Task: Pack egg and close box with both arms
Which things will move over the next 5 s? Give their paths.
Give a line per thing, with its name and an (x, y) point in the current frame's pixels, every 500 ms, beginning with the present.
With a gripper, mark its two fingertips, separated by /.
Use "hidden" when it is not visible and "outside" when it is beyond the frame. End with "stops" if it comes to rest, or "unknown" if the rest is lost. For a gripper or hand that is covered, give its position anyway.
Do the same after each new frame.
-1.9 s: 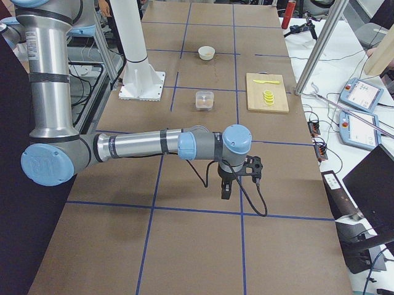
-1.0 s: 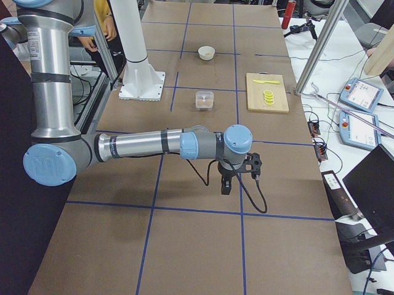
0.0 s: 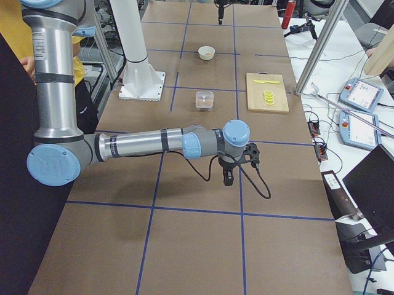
robot's left gripper: (219, 22)/(219, 26) (209, 37)/(211, 41) (206, 47)/(209, 51) (206, 51)/(208, 55) (205, 52)/(207, 55) stops

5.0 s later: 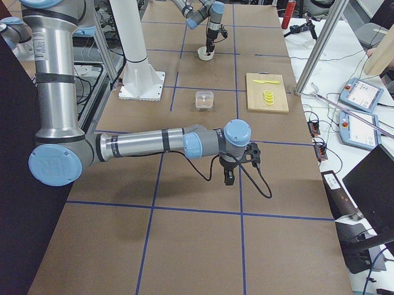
brown egg: (208, 53) (208, 50) (209, 55) (211, 65) (212, 74) (208, 81) (204, 89) (202, 92) (202, 95) stops
robot's left gripper: (206, 54)/(208, 57) (206, 50)/(207, 53) (209, 49)/(210, 51) (212, 61)/(213, 63) (210, 73)/(210, 76) (206, 87)/(205, 90) (202, 90)/(202, 93) stops

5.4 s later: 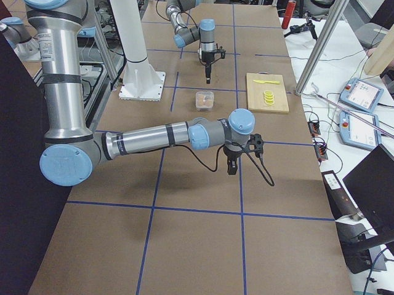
robot's left gripper: (208, 80)/(208, 84) (224, 50)/(223, 53) (237, 23)/(234, 27) (237, 15)/(233, 19) (237, 13)/(232, 18) (237, 13)/(232, 17) (238, 8)/(234, 13) outside/(237, 3) outside outside outside
robot's right gripper: (228, 152)/(230, 171) (227, 130)/(228, 146) (215, 122)/(215, 124) (211, 106)/(211, 106) (212, 100)/(212, 100) (211, 99)/(211, 99) (217, 111)/(217, 111) (221, 143)/(221, 143) (225, 178)/(225, 178) (228, 182)/(230, 192) (233, 173)/(236, 193)

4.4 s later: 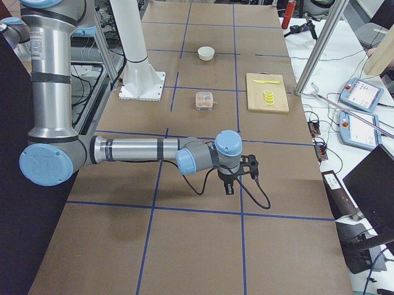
robot's right gripper: (227, 183)/(229, 191) (232, 174)/(235, 194) (233, 172)/(235, 192) (232, 169)/(233, 189) stops

